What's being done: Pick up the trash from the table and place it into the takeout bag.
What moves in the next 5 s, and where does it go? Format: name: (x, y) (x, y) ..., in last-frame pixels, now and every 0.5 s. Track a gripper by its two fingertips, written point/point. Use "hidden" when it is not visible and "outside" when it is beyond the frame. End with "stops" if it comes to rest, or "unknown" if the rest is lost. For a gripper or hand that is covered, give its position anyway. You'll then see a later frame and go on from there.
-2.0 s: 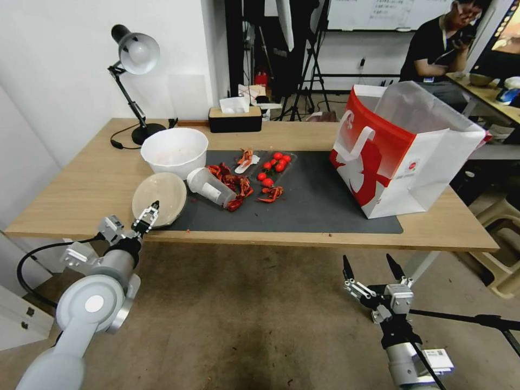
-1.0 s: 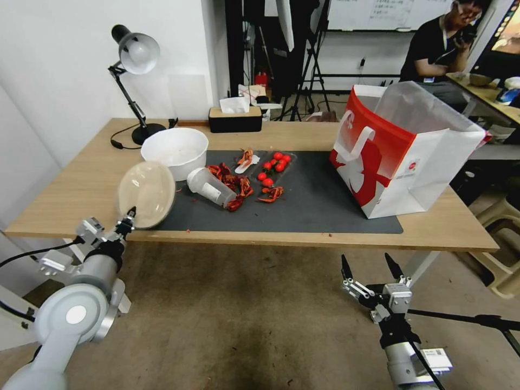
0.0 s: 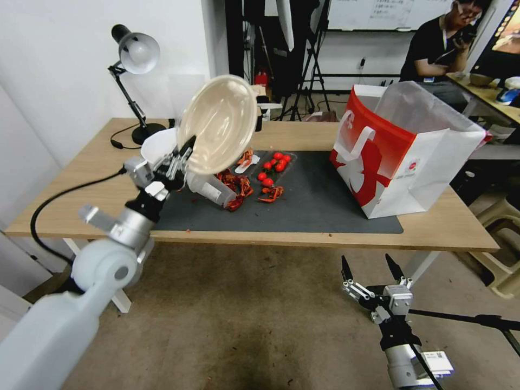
beige oval lid: (217, 125) (276, 98) (346, 71) (399, 64) (427, 70) (409, 107) (409, 141) stops
robot's left gripper: (195, 133)/(197, 133) (251, 108)/(252, 108) (330, 82)/(332, 82) (369, 60)/(371, 61) (407, 55)/(409, 57) (403, 47)/(420, 69) (361, 50)/(391, 81) (267, 82)/(304, 91) (192, 124)/(228, 127) (156, 172)/(195, 173) (138, 204)/(178, 202)

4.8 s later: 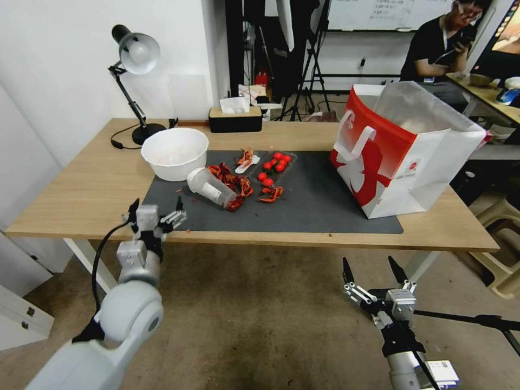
robot's left gripper: (147, 187)/(186, 187) (135, 222)/(176, 220) (138, 235)/(178, 229) (139, 234)/(178, 228) (158, 218)/(194, 210) (163, 211)/(198, 202) (176, 201)/(207, 187) (203, 194)/(231, 179) (199, 195)/(229, 182) (204, 195)/(233, 181) (204, 194)/(224, 185)

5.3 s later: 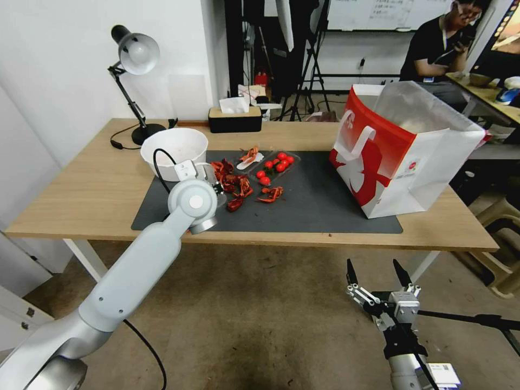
clear plastic cup with white lid: (209, 184) (205, 178) (233, 137) (311, 75) (369, 62) (407, 71) (418, 85) hidden hidden hidden hidden
robot's left gripper: (206, 195)/(217, 190) (208, 187)/(210, 186) (236, 149)/(237, 148) (320, 76)/(322, 76) (377, 67)/(379, 67) (413, 87)/(416, 88) (405, 95)/(413, 102) (388, 87)/(411, 109) (361, 78)/(390, 104) (327, 94)/(355, 118) (282, 116)/(310, 137)

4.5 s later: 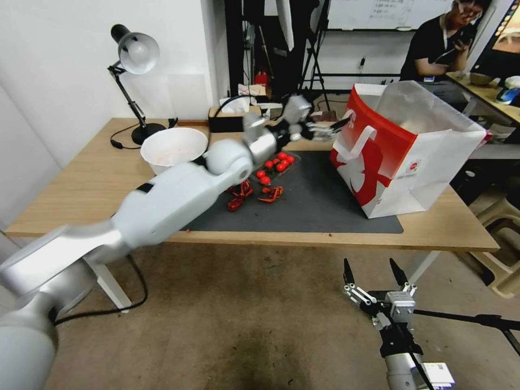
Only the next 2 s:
robot's left gripper: (327, 94)/(355, 118) (282, 116)/(310, 137) (180, 165)/(217, 172) (151, 200)/(191, 201) (145, 240)/(187, 238)

